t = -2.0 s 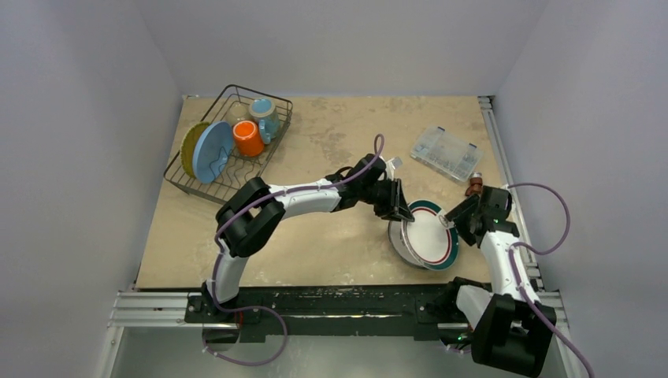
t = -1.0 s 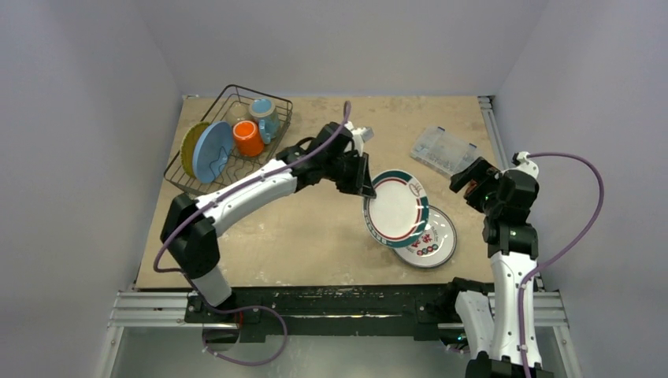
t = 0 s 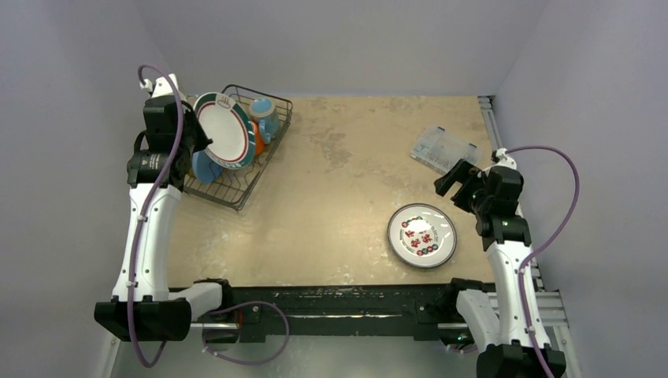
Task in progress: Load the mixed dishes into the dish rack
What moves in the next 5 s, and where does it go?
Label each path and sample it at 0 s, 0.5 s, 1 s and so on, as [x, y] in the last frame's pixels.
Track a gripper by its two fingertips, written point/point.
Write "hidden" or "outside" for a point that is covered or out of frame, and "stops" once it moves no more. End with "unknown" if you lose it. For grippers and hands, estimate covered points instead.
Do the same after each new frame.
white plate with green and red rim: [225, 131] [211, 145] [216, 147] [217, 149] stops
robot's left gripper: [200, 132]/[202, 132] [186, 137]/[187, 137] [197, 129]/[199, 130] [197, 129]/[199, 129] [196, 128]/[197, 129] [202, 135]/[203, 136] [188, 135]/[203, 141] [177, 143]/[211, 147] [216, 137]/[250, 134] [289, 162]/[314, 167] [329, 199]/[347, 199]
robot's right gripper: [437, 181]/[462, 195] [430, 183]/[456, 196] [429, 184]/[454, 197] [428, 183]/[453, 196] [428, 184]/[453, 197] [428, 184]/[453, 197] [427, 184]/[452, 197] [427, 185]/[452, 198] [415, 189]/[441, 200] [362, 223]/[392, 223] [435, 200]/[455, 223]

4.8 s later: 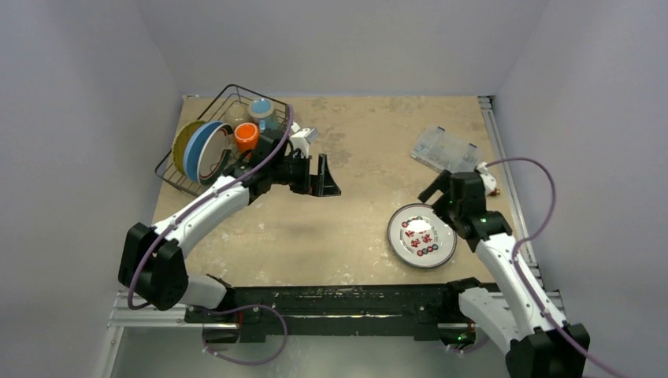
white plate with lettered teal rim: hidden hidden hidden hidden hidden hidden hidden [423, 231] [435, 232] stops
robot's left gripper: [320, 189]/[340, 192] [340, 208]/[357, 204] [342, 207]/[358, 203] [359, 218]/[373, 218] [378, 224]/[388, 224] [381, 225]/[392, 224] [386, 226]/[393, 225] [397, 219]/[403, 217] [409, 223]/[414, 221] [407, 222]/[411, 221] [401, 224]/[406, 223]
robot's right gripper: [420, 195]/[443, 215] [449, 221]/[459, 238] [452, 228]/[457, 237] [451, 226]/[455, 233] [450, 225]/[453, 231] [449, 224]/[452, 230] [450, 225]/[454, 230] [456, 228]/[459, 232] [447, 229]/[448, 230] [443, 231]/[444, 232] [440, 230]/[441, 231]

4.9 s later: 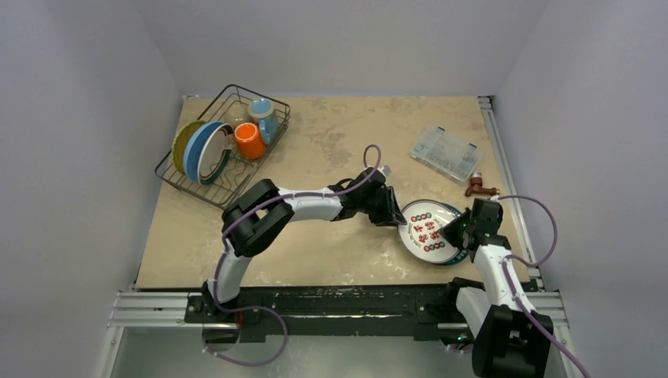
white plate with red characters: [431, 232] [430, 230] [423, 224] [416, 227] [412, 227] [411, 227] [384, 205] [322, 164] [265, 138] [256, 138] [246, 145]
robot's left gripper: [401, 225]/[406, 223] [400, 220]/[401, 220] [395, 208]/[395, 209] [390, 210]/[391, 210] [389, 213]/[394, 212] [391, 214]/[395, 213] [380, 207]/[381, 207] [288, 143]/[289, 144] [231, 126]/[232, 126] [224, 130]/[225, 131] [221, 139]/[222, 140]
robot's right gripper: [440, 230]/[441, 231] [439, 227]/[440, 228] [445, 195]/[457, 206] [437, 214]/[447, 225] [436, 222]/[441, 229] [436, 223]/[440, 228] [429, 203]/[444, 216] [418, 196]/[438, 206] [415, 195]/[435, 203] stops

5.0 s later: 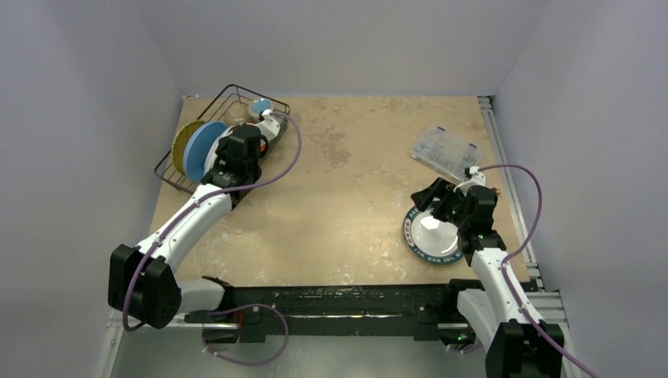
white plate with red characters: [245, 146] [224, 144] [214, 151] [212, 156] stops
robot's left gripper: [221, 139]/[222, 140] [208, 131]/[209, 132] [210, 135]/[211, 135] [213, 146]/[214, 147] [209, 144]/[218, 149] [187, 147]/[212, 151] [181, 149]/[199, 148] [188, 150]/[203, 150] [172, 147]/[207, 141] [234, 135]/[268, 138] [335, 177]/[354, 208]
robot's right gripper: [412, 195]/[432, 202] [412, 194]/[431, 202] [411, 195]/[430, 202] [410, 195]/[430, 203] [410, 196]/[429, 203] [409, 197]/[428, 204] [405, 201]/[425, 208] [404, 201]/[424, 208] [402, 203]/[423, 210] [403, 201]/[425, 209] [437, 196]/[455, 216]

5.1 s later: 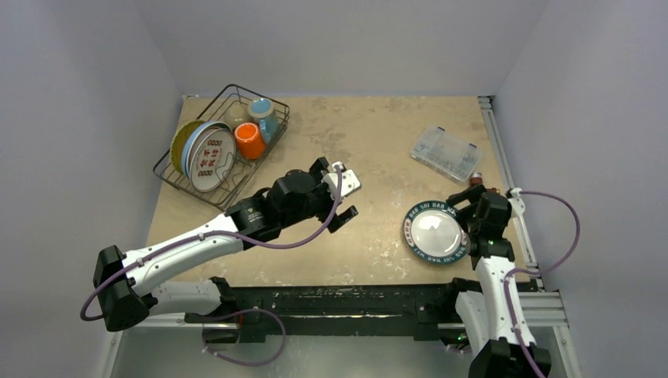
white plate with lettered teal rim: [436, 232] [436, 232] [429, 230] [392, 232] [389, 233] [390, 233] [388, 232] [385, 228] [383, 223] [380, 219] [368, 211]
robot's left gripper: [334, 178]/[353, 210] [321, 169]/[343, 199] [319, 169]/[341, 197] [340, 193]/[359, 213] [352, 227]/[367, 231] [356, 233]/[370, 231] [362, 236]/[370, 233] [359, 232]/[369, 224] [370, 222]/[374, 218] [368, 217]/[369, 217] [356, 202]/[357, 202]
robot's right gripper: [450, 197]/[466, 220] [468, 208]/[481, 237] [450, 203]/[464, 229] [408, 209]/[421, 230] [406, 213]/[420, 233] [405, 213]/[416, 230] [402, 221]/[408, 228] [401, 221]/[402, 223] [402, 215]/[403, 216] [399, 213]/[406, 220] [396, 210]/[410, 223]

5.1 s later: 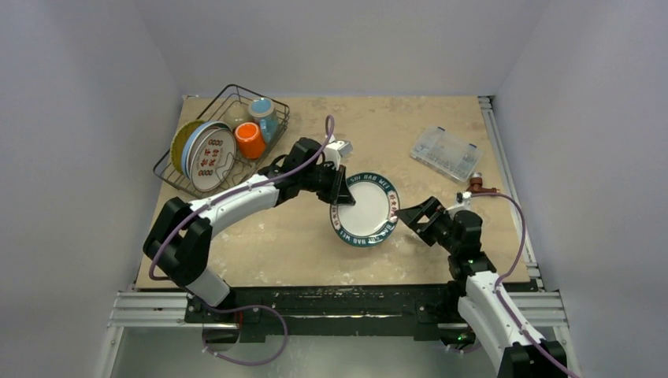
white plate with lettered teal rim: [365, 209] [345, 196] [322, 178] [288, 157] [232, 134] [223, 154] [227, 159] [232, 161] stops
robot's left gripper: [353, 201]/[354, 201] [332, 185]/[334, 185] [314, 177]/[316, 178] [277, 153]/[279, 154] [216, 128]/[218, 129] [224, 146]/[225, 147] [226, 154]/[227, 155] [209, 148]/[233, 157] [186, 138]/[223, 141] [176, 135]/[218, 127] [134, 144]/[178, 144]
robot's right gripper: [396, 211]/[410, 224] [396, 214]/[412, 228] [402, 209]/[422, 221] [402, 211]/[422, 222] [402, 209]/[422, 220] [402, 208]/[422, 218] [401, 208]/[422, 219] [401, 209]/[422, 219] [401, 209]/[422, 219] [406, 195]/[429, 205] [455, 137]/[490, 143]

